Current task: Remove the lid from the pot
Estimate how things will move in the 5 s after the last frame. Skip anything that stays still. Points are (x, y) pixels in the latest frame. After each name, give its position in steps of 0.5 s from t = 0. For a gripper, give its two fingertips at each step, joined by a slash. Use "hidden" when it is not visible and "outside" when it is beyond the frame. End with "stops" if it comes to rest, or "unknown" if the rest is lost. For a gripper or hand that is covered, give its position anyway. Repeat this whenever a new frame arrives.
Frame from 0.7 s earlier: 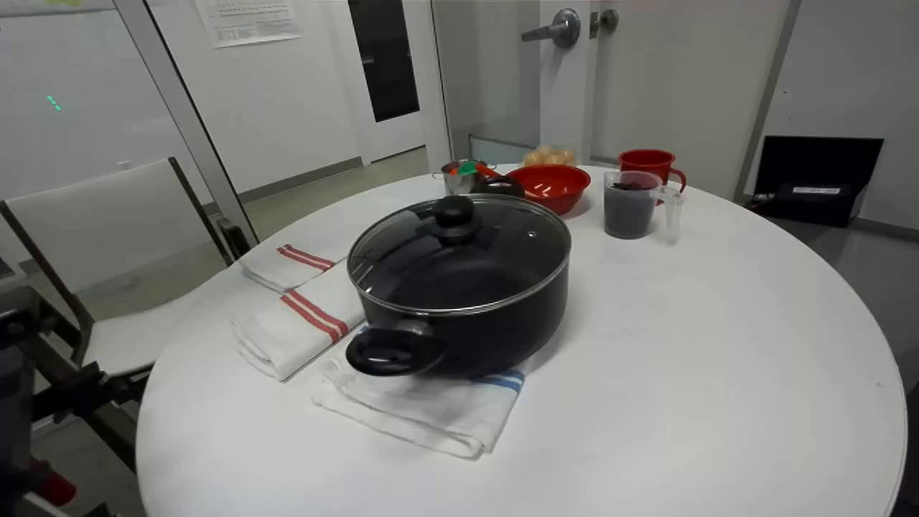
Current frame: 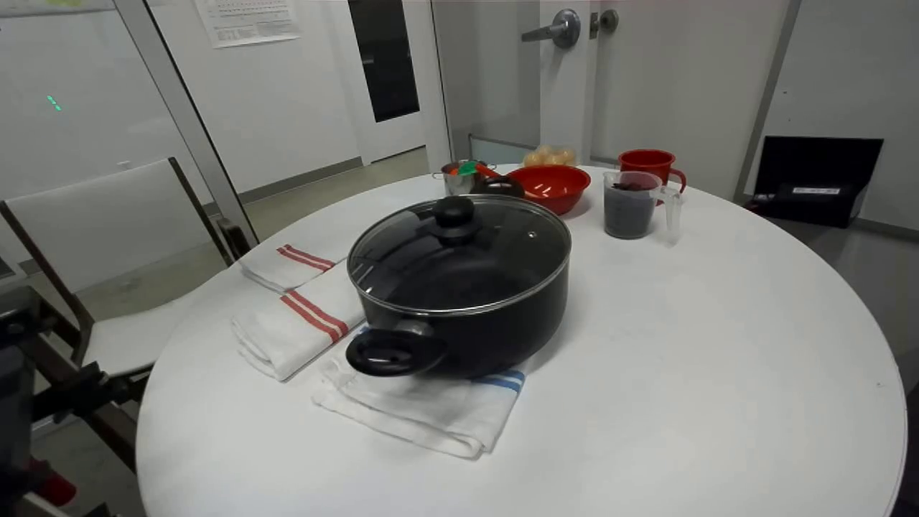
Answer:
glass pot lid with black knob: (458, 253) (458, 253) (458, 253) (458, 253) (458, 253) (458, 253) (458, 253) (460, 252) (458, 245) (438, 219) (384, 184)
gripper: outside outside (219, 50)/(196, 58) (328, 140)/(282, 131) (402, 194)/(352, 178) (459, 215)/(406, 197) (485, 228)/(431, 209) (473, 226)/(443, 216) (471, 224)/(442, 214) (451, 189)/(422, 181) (400, 141)/(372, 138)

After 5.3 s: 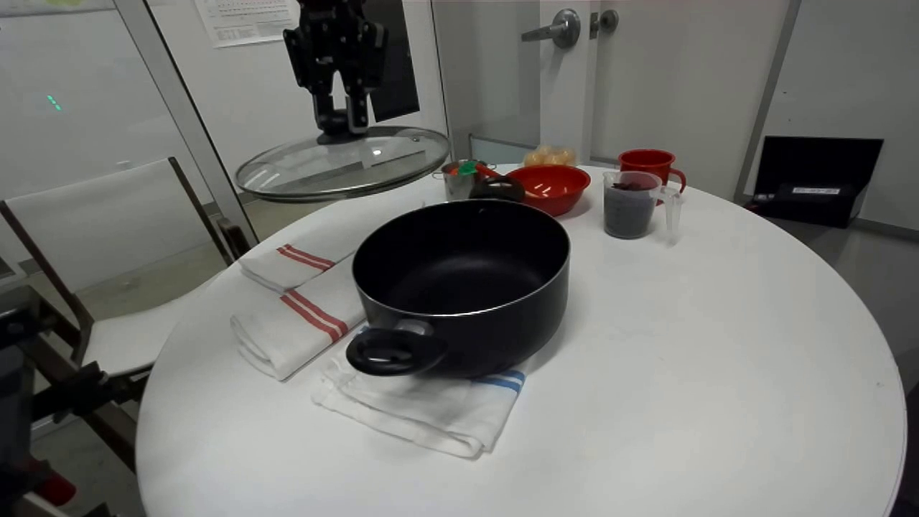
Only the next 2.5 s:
glass pot lid with black knob: (342, 162) (318, 175) (335, 214) (356, 241) (365, 244) (365, 244)
gripper: (358, 132)/(331, 130) (333, 150)/(306, 149) (347, 193)/(323, 191) (369, 225)/(345, 224) (378, 220)/(346, 220) (365, 178)/(320, 179)

